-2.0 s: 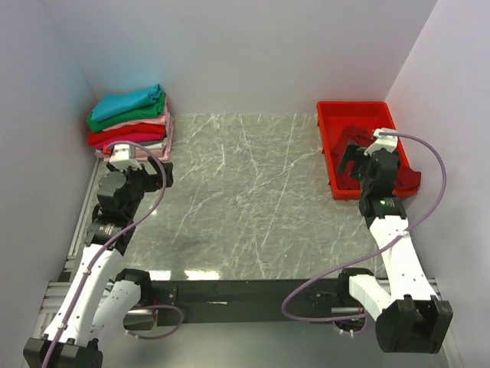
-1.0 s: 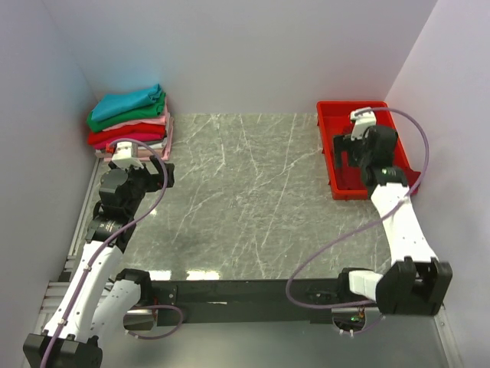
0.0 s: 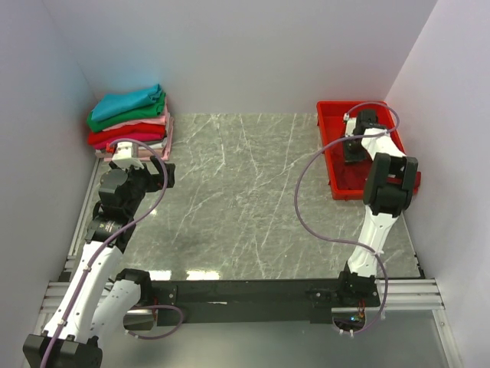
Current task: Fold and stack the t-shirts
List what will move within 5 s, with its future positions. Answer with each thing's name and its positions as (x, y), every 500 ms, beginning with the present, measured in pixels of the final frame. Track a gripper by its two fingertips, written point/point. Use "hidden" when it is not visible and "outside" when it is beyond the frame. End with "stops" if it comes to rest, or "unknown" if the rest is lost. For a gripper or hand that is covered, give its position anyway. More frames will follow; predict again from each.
dark red t-shirt: (369, 163) (342, 149) (294, 159) (274, 181) (254, 203) (252, 205) (252, 206) (253, 207) (251, 207) (247, 209) (247, 209)
robot's left gripper: (147, 166)/(173, 164) (147, 167)/(173, 164) (144, 166)/(170, 163) (141, 164)/(168, 162) (161, 168)/(185, 169) (190, 209)/(206, 204) (202, 225)/(213, 222) (206, 219)/(207, 219) (204, 212)/(204, 212) (201, 209)/(201, 209) (201, 213)/(201, 213)
robot's right gripper: (347, 164)/(347, 164) (333, 117)/(333, 117) (257, 151)/(257, 151) (238, 192)/(241, 180) (277, 204)/(286, 186) (276, 191)/(286, 182) (277, 189)/(288, 181) (273, 174)/(284, 169) (277, 175)/(277, 175) (270, 167)/(277, 164) (266, 180)/(267, 180)

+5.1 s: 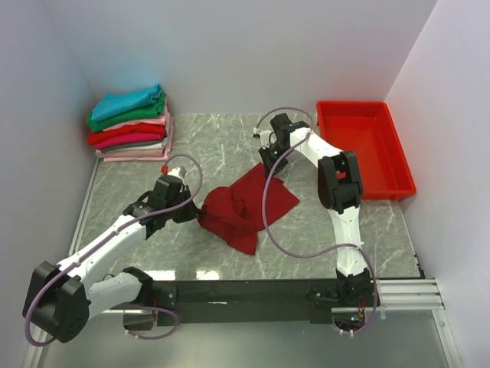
dark red t-shirt: (247, 209) (234, 166) (249, 172) (254, 186) (252, 190) (252, 190) (253, 190) (250, 178) (248, 156) (253, 164) (248, 213)
robot's left gripper: (199, 212)/(199, 212) (171, 171)/(171, 171) (151, 167)/(151, 167) (187, 174)/(187, 174) (181, 169)/(197, 164) (235, 210)/(249, 219) (233, 224)/(244, 232) (226, 202)/(226, 202) (158, 69)/(158, 69) (178, 179)/(178, 179) (194, 235)/(194, 235)
robot's right gripper: (267, 178)/(267, 178) (291, 107)/(291, 107) (309, 120)/(309, 120) (302, 139)/(302, 139) (294, 148)/(294, 148) (295, 148)/(295, 148) (296, 148)/(296, 148) (299, 149)/(299, 149) (315, 74)/(315, 74) (322, 179)/(332, 170) (296, 200)/(303, 182)

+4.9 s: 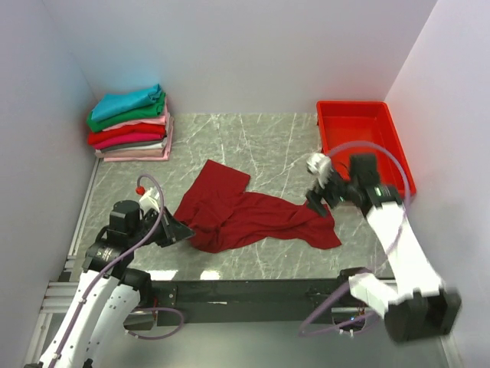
dark red t-shirt: (248, 213) (248, 213) (248, 212) (249, 208) (251, 208) (248, 209) (254, 203) (218, 122) (248, 203) (258, 209) (262, 210)
robot's left gripper: (194, 232)/(194, 232) (191, 241)/(191, 241) (190, 240)/(190, 240) (178, 170)/(178, 170) (182, 197)/(182, 197) (186, 224)/(186, 224) (178, 198)/(178, 198) (140, 78)/(140, 78) (185, 247)/(198, 242) (191, 212)/(205, 207) (230, 190)/(244, 193)
robot's right gripper: (305, 205)/(316, 187) (279, 209)/(282, 195) (277, 208)/(277, 208) (270, 123)/(271, 121) (279, 215)/(282, 206) (274, 215)/(276, 208) (273, 169)/(273, 169) (308, 80)/(308, 80) (308, 233)/(312, 211) (288, 213)/(293, 198) (297, 200)/(307, 189)

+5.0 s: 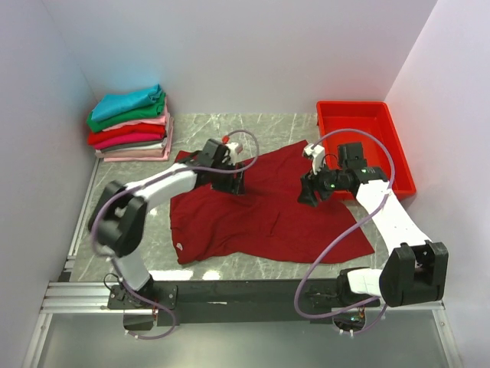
dark red t-shirt: (262, 210) (262, 210) (262, 210) (258, 224) (256, 232) (255, 234) (255, 234) (264, 230) (267, 230) (269, 231) (277, 235)
robot's left gripper: (230, 190)/(244, 193) (233, 198)/(240, 200) (236, 207)/(236, 207) (229, 311)/(230, 312) (186, 204)/(208, 196) (155, 202)/(168, 187) (157, 209)/(170, 193) (160, 210)/(171, 196) (183, 211)/(192, 200) (211, 183)/(211, 183) (225, 195)/(241, 192)
robot's right gripper: (298, 200)/(308, 190) (299, 199)/(309, 188) (301, 197)/(310, 187) (302, 197)/(312, 187) (297, 193)/(305, 183) (243, 222)/(246, 208) (243, 217)/(246, 212) (258, 205)/(258, 205) (265, 207)/(265, 207) stops

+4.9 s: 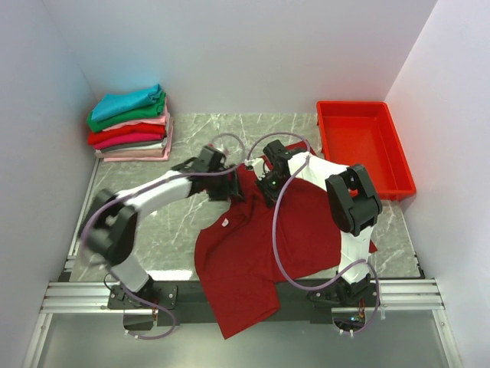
robot's left gripper: (227, 198)/(243, 195) (210, 203)/(223, 197) (210, 196)/(220, 185) (205, 188)/(211, 182) (206, 178)/(207, 177) (204, 180)/(206, 179) (200, 193)/(206, 188) (209, 186)/(213, 183) (212, 179)/(212, 179) (182, 203)/(182, 203) (176, 204)/(183, 199)
robot's right gripper: (268, 206)/(268, 206) (268, 207)/(268, 207) (267, 207)/(267, 207) (266, 207)/(266, 207) (266, 207)/(266, 207) (266, 207)/(266, 207) (266, 207)/(266, 207) (266, 207)/(266, 207) (266, 207)/(266, 207) (263, 209)/(266, 206) (270, 189)/(275, 183)

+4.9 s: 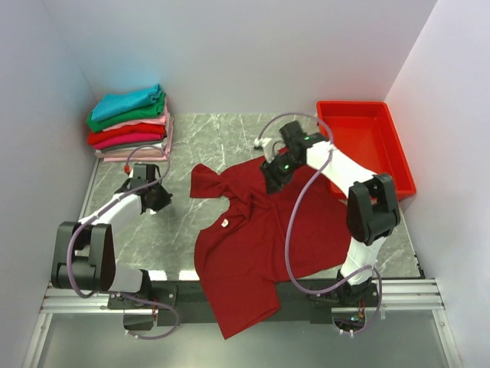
dark red t-shirt: (273, 233) (273, 233) (273, 233) (273, 233) (271, 232) (266, 231) (261, 230) (260, 229) (260, 229) (244, 211) (234, 181)
robot's left gripper: (170, 201)/(170, 201) (187, 206)/(195, 198) (188, 197)/(193, 192) (192, 188)/(192, 188) (171, 194)/(171, 194) (143, 186)/(143, 186) (146, 179)/(146, 179) (148, 178)/(148, 178) (149, 179)/(149, 179) (130, 159)/(130, 159) (73, 111)/(73, 111)
robot's right gripper: (267, 194)/(272, 187) (269, 192)/(274, 186) (268, 194)/(273, 187) (267, 194)/(272, 187) (287, 162)/(294, 157) (286, 146)/(295, 142) (288, 141)/(296, 137) (287, 146)/(293, 142) (288, 143)/(288, 143) (287, 117)/(287, 117) (326, 61)/(326, 61)

